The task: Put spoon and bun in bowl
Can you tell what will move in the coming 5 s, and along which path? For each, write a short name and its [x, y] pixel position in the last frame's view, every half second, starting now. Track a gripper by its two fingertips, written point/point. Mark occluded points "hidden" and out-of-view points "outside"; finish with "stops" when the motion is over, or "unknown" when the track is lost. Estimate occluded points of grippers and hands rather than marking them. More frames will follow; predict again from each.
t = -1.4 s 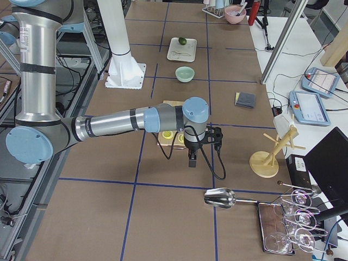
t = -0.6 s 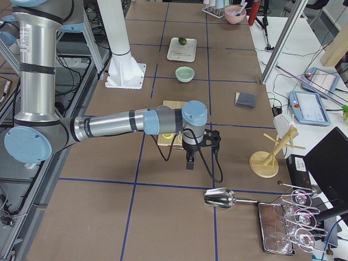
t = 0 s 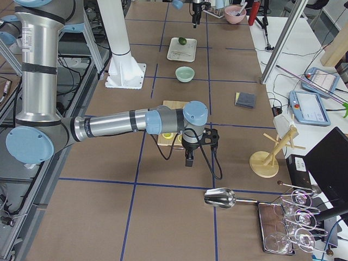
white spoon: [182, 53] [182, 53] [182, 53] [182, 53] [182, 53] [182, 53] [185, 60] [189, 67] [190, 71] [190, 73] [190, 74]
robot's left gripper: [197, 25]/[194, 28] [190, 43]/[187, 47] [189, 48]/[187, 53] [188, 51]/[186, 56] [187, 54]/[187, 55] [189, 54]/[188, 55] [193, 61]/[193, 62] [196, 68]/[195, 68] [196, 66]/[195, 68] [201, 52]/[198, 56] [204, 38]/[200, 42]
robot's right gripper: [189, 146]/[188, 164] [189, 141]/[190, 158] [188, 141]/[190, 158] [188, 141]/[190, 158] [188, 141]/[190, 157] [189, 137]/[192, 153] [189, 134]/[192, 150] [189, 134]/[192, 150] [190, 127]/[192, 143] [190, 111]/[190, 125] [188, 99]/[187, 112]

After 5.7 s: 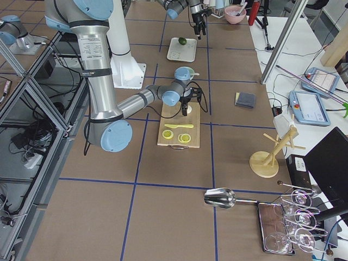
white round bun: [188, 109] [189, 107] [188, 95] [187, 77] [186, 76] [186, 76] [185, 76] hidden hidden hidden [185, 76]
robot's left gripper: [204, 35]/[200, 39] [204, 35]/[199, 39] [205, 30]/[200, 34] [206, 19]/[201, 24] [206, 17]/[201, 21] [206, 17]/[201, 21] [206, 17]/[201, 22] [206, 15]/[200, 20] outside/[203, 5] outside outside
robot's right gripper: [186, 105]/[185, 116] [187, 106]/[187, 113] [190, 97]/[189, 102] [188, 76]/[186, 81] [183, 69]/[181, 74] [184, 68]/[182, 73] [185, 64]/[181, 74] [186, 71]/[182, 81] [196, 96]/[194, 109] [199, 126]/[200, 142] [195, 150]/[197, 168]

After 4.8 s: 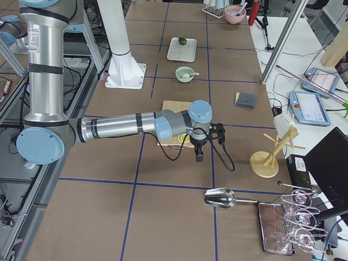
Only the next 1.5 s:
robot's right gripper: [197, 142]/[198, 159] [195, 151]/[198, 168] [195, 149]/[198, 167] [194, 148]/[197, 165]

